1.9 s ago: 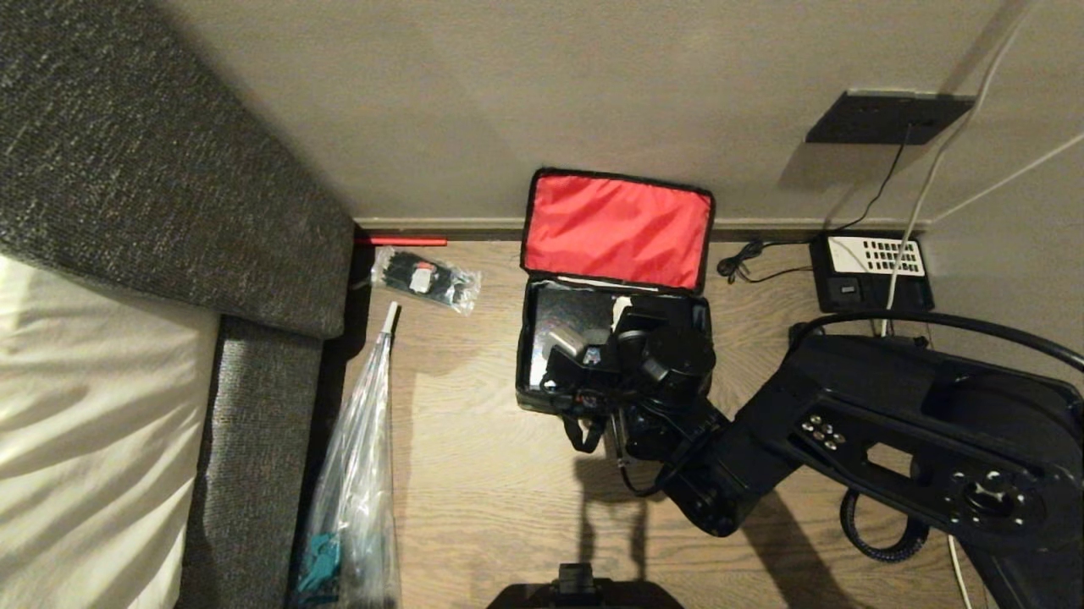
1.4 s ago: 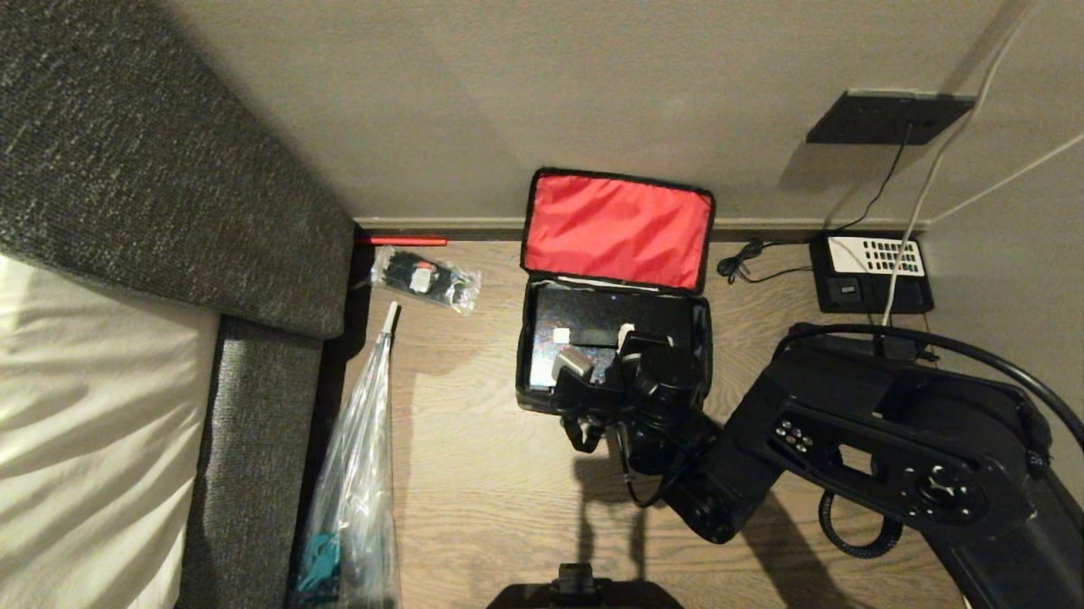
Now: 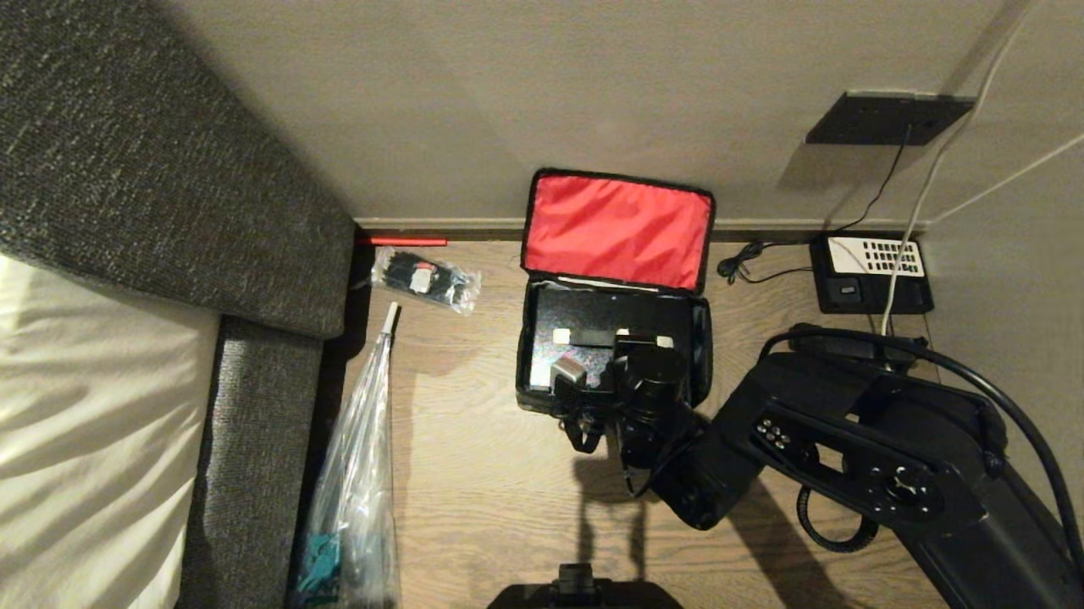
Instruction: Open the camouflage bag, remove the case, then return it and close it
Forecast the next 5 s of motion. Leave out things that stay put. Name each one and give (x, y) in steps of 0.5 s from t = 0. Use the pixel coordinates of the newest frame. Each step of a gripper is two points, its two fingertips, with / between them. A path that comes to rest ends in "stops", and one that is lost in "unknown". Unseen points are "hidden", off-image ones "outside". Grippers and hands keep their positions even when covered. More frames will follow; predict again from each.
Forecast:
robot's right gripper: (619, 332)/(619, 331) (641, 339)/(641, 338) (646, 344)/(647, 338) (631, 355)/(640, 319) (617, 360)/(634, 317) (615, 348)/(633, 305) (625, 344)/(638, 301) (629, 346)/(642, 305) (630, 349)/(641, 311) (634, 337)/(636, 334) (629, 336)/(630, 332)

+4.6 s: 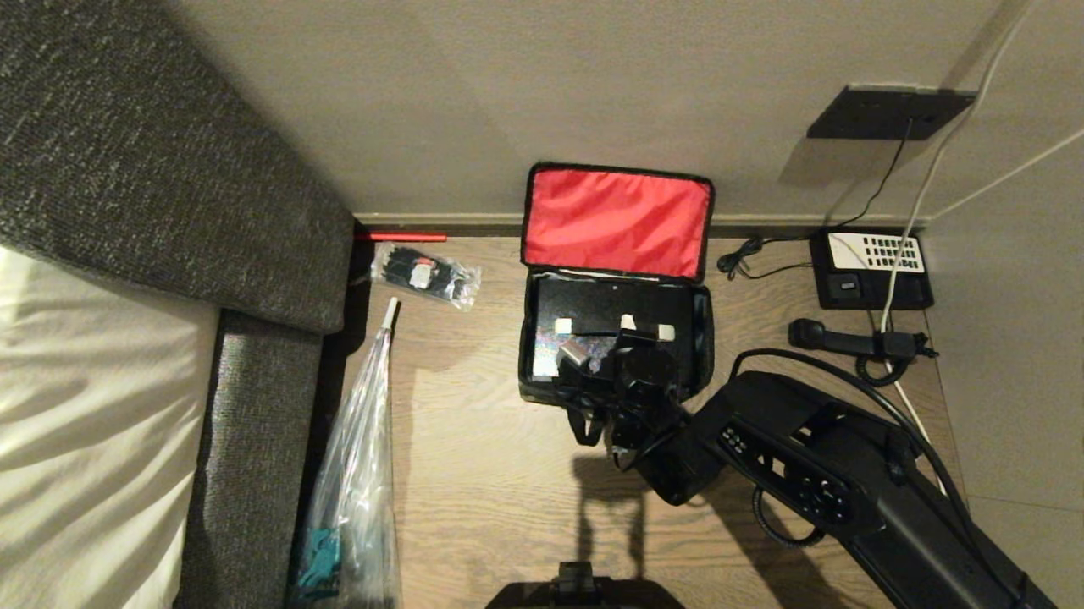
black case with handle: (615, 335) (619, 347) (608, 345) (607, 341) (603, 335) (601, 328) (600, 325) (592, 321) (586, 317) (589, 312) (591, 303)
camouflage bag with red-lined lid: (616, 289) (622, 298) (610, 301) (610, 300) (605, 298) (603, 296) stops
robot's right gripper: (634, 336)/(635, 333) (626, 334)/(628, 330) (615, 316)/(617, 312) (612, 308)/(614, 304) (604, 300)/(606, 295) (605, 290)/(608, 286) (603, 289)/(606, 284) (597, 284)/(600, 279) (588, 279)/(592, 275) (593, 271)/(597, 266) (597, 260)/(600, 255)

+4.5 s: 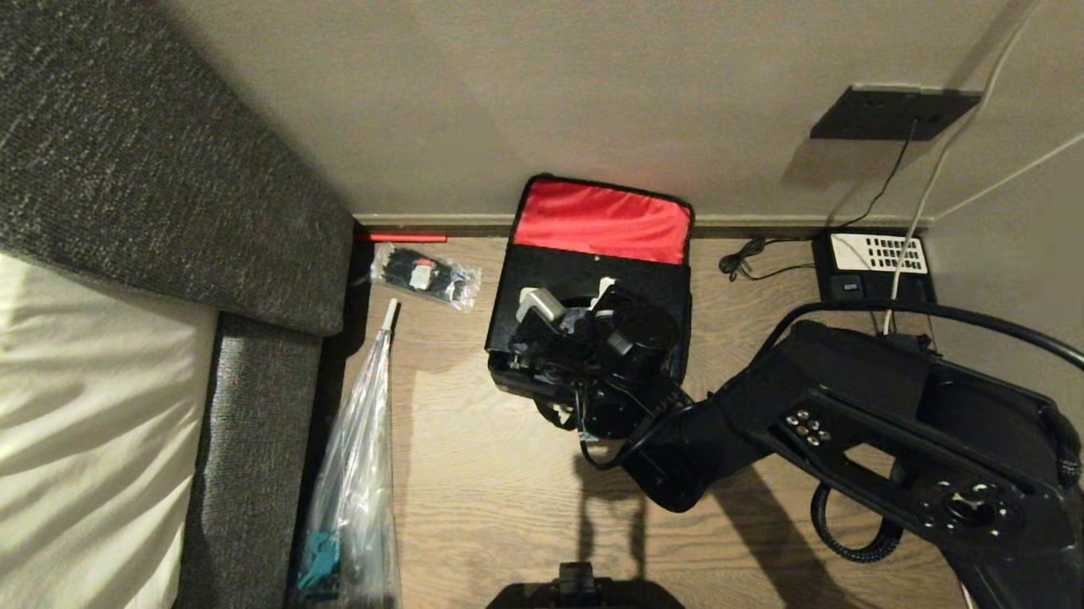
black case with handle: (589, 313) (591, 303) (593, 294) (597, 286) (611, 284) (625, 282) (649, 272) (674, 267) (698, 268) (721, 268) (744, 266)
robot's right gripper: (593, 272)/(597, 267) (596, 261)/(600, 256) (600, 245)/(604, 240) (603, 236)/(607, 230) (619, 233)/(624, 228) (641, 229)/(645, 223) (668, 218)/(673, 213) (702, 213)/(707, 207) (729, 214)/(735, 209) (760, 218)/(766, 213) (789, 214)/(795, 209)

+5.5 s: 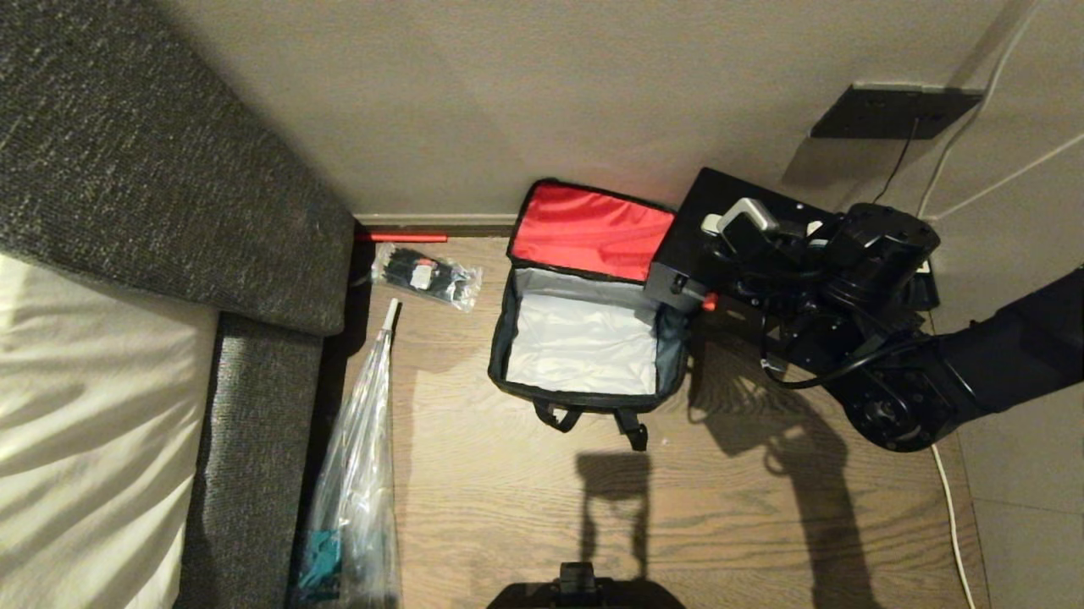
black case with handle: (767, 267) (792, 263) (815, 274) (825, 284) (817, 298) (801, 311) (792, 319) (790, 323) (788, 328) (786, 331) (781, 338)
robot's right gripper: (821, 213)/(827, 208) (856, 211)/(863, 205) (887, 224)/(895, 218) (921, 232)/(929, 227) (912, 256)/(919, 251) (876, 273)/(882, 269) (850, 288)/(855, 284) (845, 302)/(849, 299) (839, 310)/(843, 306) stops

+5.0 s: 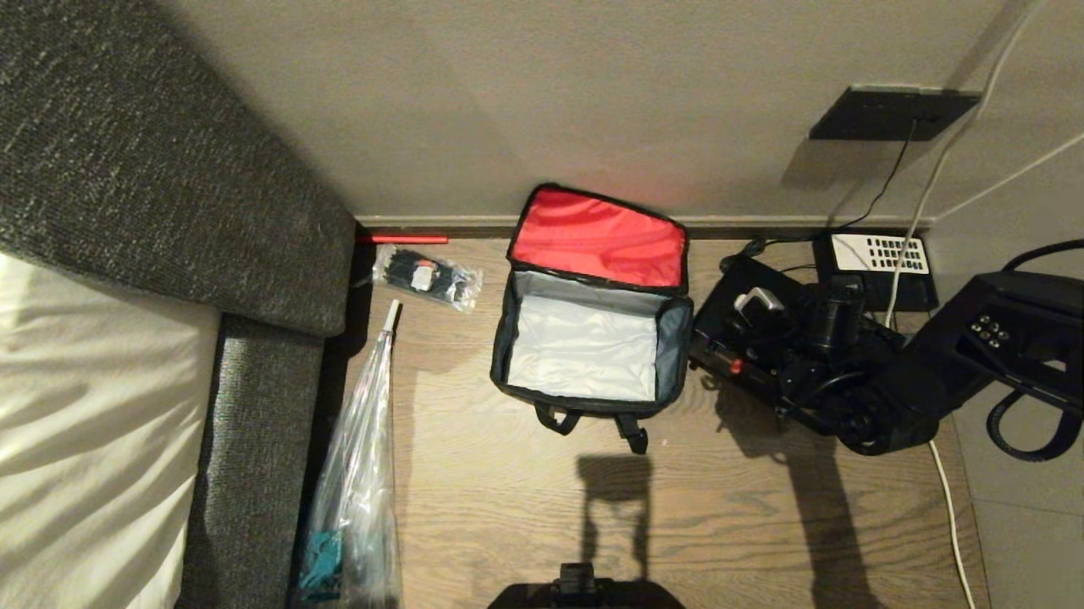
robot's right gripper: (832, 310)/(837, 306) (819, 324)/(823, 319) (812, 326)/(816, 322) (811, 329)/(815, 324) (817, 336)/(821, 331) (811, 357)/(836, 326) (838, 364)/(876, 316) (950, 348)/(952, 347) outside outside outside

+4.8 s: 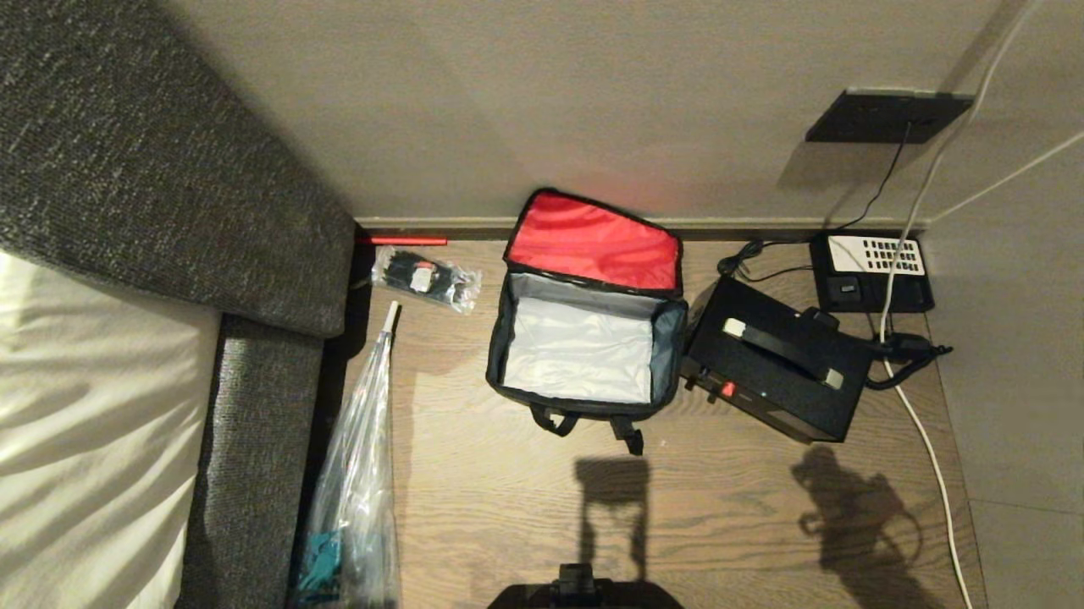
robot's right gripper: outside outside outside outside outside outside outside outside outside outside (916, 422)/(949, 403)

